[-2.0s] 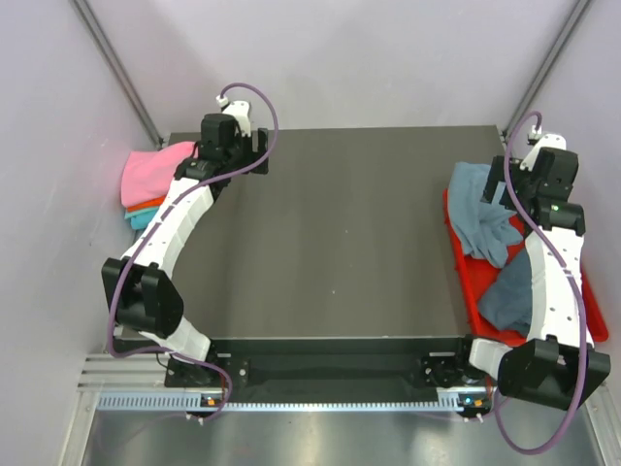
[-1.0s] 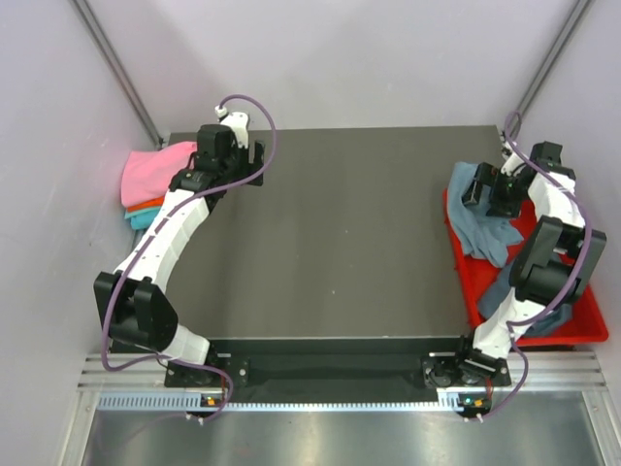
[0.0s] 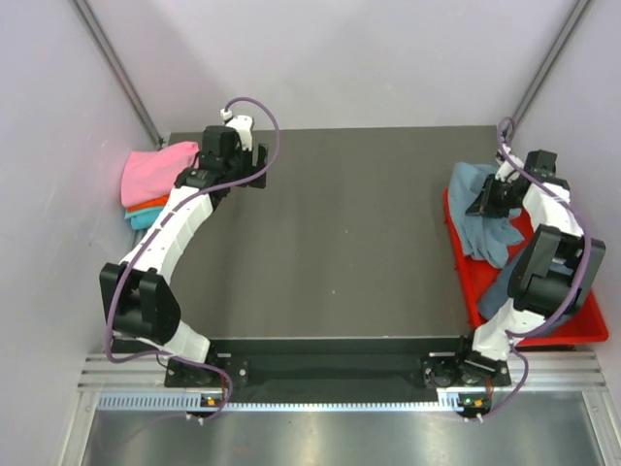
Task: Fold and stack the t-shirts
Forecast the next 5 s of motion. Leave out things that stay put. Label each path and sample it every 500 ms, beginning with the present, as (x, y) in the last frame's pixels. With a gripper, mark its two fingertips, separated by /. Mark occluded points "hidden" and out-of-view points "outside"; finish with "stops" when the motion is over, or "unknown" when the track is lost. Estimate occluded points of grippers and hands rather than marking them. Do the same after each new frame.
light blue-grey t-shirt: (482, 214) (428, 187) (374, 238) (374, 243) (374, 243) (374, 243) (376, 237) (378, 229) (378, 205) (352, 169) (305, 157)
robot's left gripper: (236, 171)/(265, 175) (230, 170)/(260, 174) (231, 170)/(261, 174) (257, 221)/(281, 222) (274, 241)/(296, 240) (292, 252)/(312, 255) (290, 253)/(310, 256) (299, 255)/(315, 259) (276, 217)/(301, 227) (231, 180)/(260, 185) (224, 190)/(253, 194)
robot's right gripper: (467, 212)/(467, 212) (436, 140)/(436, 140) (399, 184)/(427, 167) (386, 253)/(404, 229) (385, 259)/(403, 235) (395, 247)/(398, 243) (396, 200)/(396, 200) (394, 183)/(394, 183) (393, 123)/(393, 123) (326, 96)/(326, 95) (378, 13)/(378, 13)

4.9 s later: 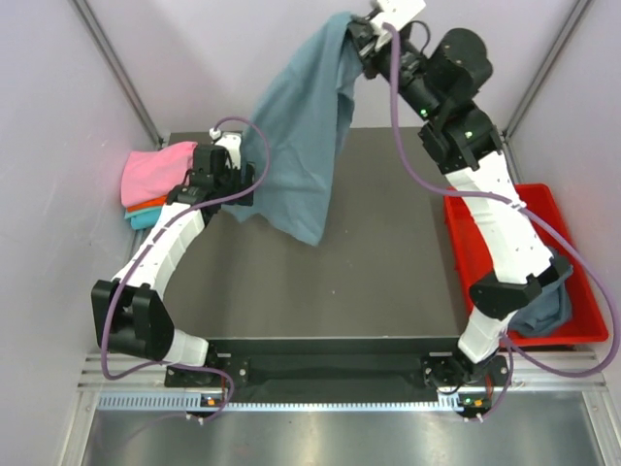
light blue-grey t-shirt: (296, 142) (331, 199) (345, 198) (357, 189) (363, 185) (365, 184) (374, 176) (388, 152) (393, 194) (372, 244) (359, 237)
robot's left gripper: (222, 190)/(251, 194) (228, 198)/(255, 201) (282, 229)/(302, 247) (335, 217)/(348, 238) (351, 230)/(360, 252) (356, 234)/(364, 254) (354, 236)/(354, 236) (276, 124)/(276, 124) (254, 122)/(254, 122) (278, 182)/(278, 182) (269, 189)/(269, 189)
robot's right gripper: (346, 18)/(346, 18) (397, 144)/(397, 144) (405, 143)/(405, 142) (421, 113)/(421, 113) (437, 109)/(437, 109) (436, 110)/(436, 109) (439, 111)/(439, 111) (470, 93)/(470, 93) (493, 145)/(494, 145) (430, 160)/(430, 160) (409, 175)/(409, 175)

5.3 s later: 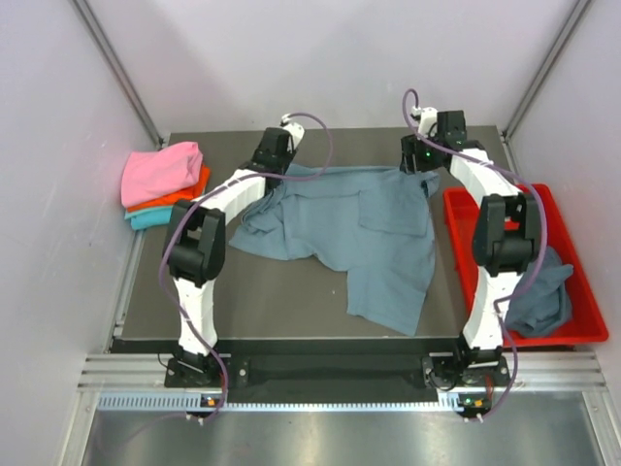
robot's left gripper: (260, 158)/(274, 165) (255, 177)/(269, 184) (259, 178)/(273, 184) (261, 174)/(275, 180) (263, 174)/(277, 181) (265, 175)/(279, 182) (264, 190)/(277, 198) (270, 200)/(279, 205) (265, 206)/(274, 212) (259, 212)/(267, 217) (260, 201)/(260, 201)
robot's right gripper: (403, 168)/(421, 164) (406, 192)/(418, 189) (419, 233)/(429, 227) (422, 242)/(431, 234) (418, 240)/(426, 233) (420, 227)/(420, 227) (418, 183)/(418, 183) stops

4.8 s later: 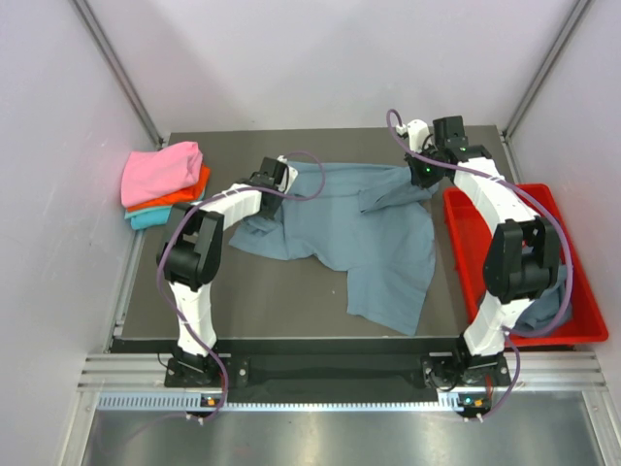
light blue-grey t-shirt: (351, 231) (355, 216) (359, 201) (380, 187) (381, 225) (366, 256) (350, 257) (332, 233) (324, 219) (322, 224) (319, 222)
robot's left gripper: (262, 213)/(262, 213) (253, 147)/(253, 147) (225, 110)/(225, 110) (142, 58)/(142, 58) (75, 65)/(75, 65) (210, 179)/(210, 179) (231, 154)/(231, 154) (231, 139)/(231, 139) (218, 128)/(218, 128) (215, 133)/(215, 133) (209, 130)/(209, 130)
robot's right gripper: (413, 182)/(413, 182) (426, 152)/(426, 152) (487, 76)/(487, 76) outside outside (570, 83)/(570, 83) (450, 125)/(450, 125) (424, 104)/(424, 104) (424, 94)/(424, 94) (416, 109)/(416, 109) (417, 122)/(417, 122)

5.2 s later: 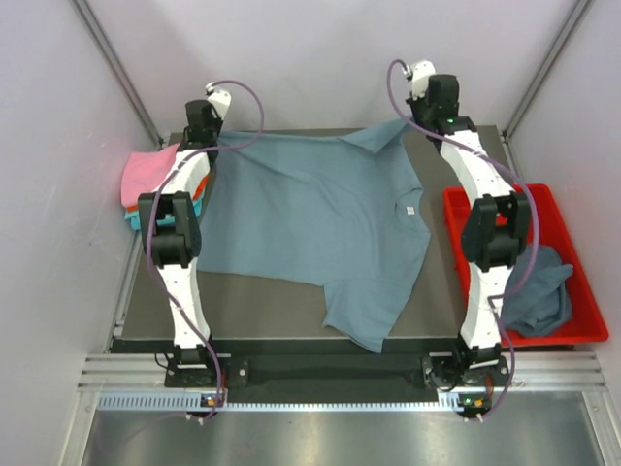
light blue-grey t-shirt: (318, 221) (320, 229) (320, 236) stops
robot's left gripper: (202, 129)/(202, 129) (210, 153)/(210, 153) (208, 163)/(208, 163) (210, 181)/(210, 181) (209, 200)/(209, 200) (201, 202)/(206, 203) (226, 188)/(231, 189) (242, 199)/(246, 199) stops
robot's right gripper: (421, 114)/(421, 114) (424, 133)/(424, 133) (420, 163)/(420, 163) (414, 198)/(414, 198) (413, 209)/(413, 209) (413, 206)/(413, 206) (411, 206)/(411, 206) (415, 202)/(415, 202) (408, 198)/(408, 198) (389, 199)/(389, 199) (420, 211)/(423, 211)

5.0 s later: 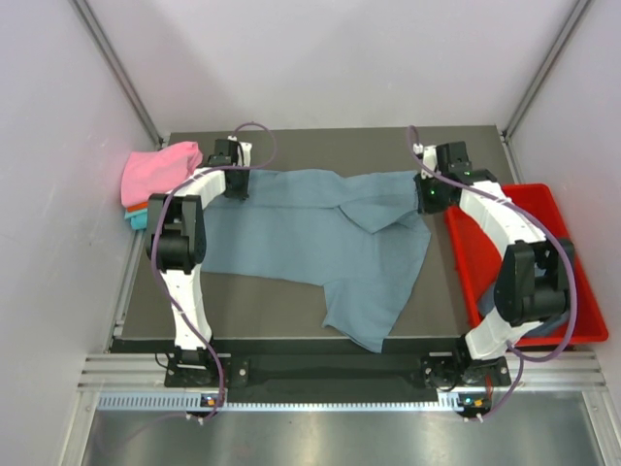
robot's right gripper: (420, 211)/(423, 211) (380, 209)/(387, 202) (368, 238)/(371, 234) (360, 236)/(364, 230) (367, 230)/(367, 229) (366, 233)/(366, 233) (358, 228)/(358, 227) (382, 190)/(390, 186) (404, 185)/(413, 183) (411, 177)/(420, 175) (413, 178)/(413, 178)

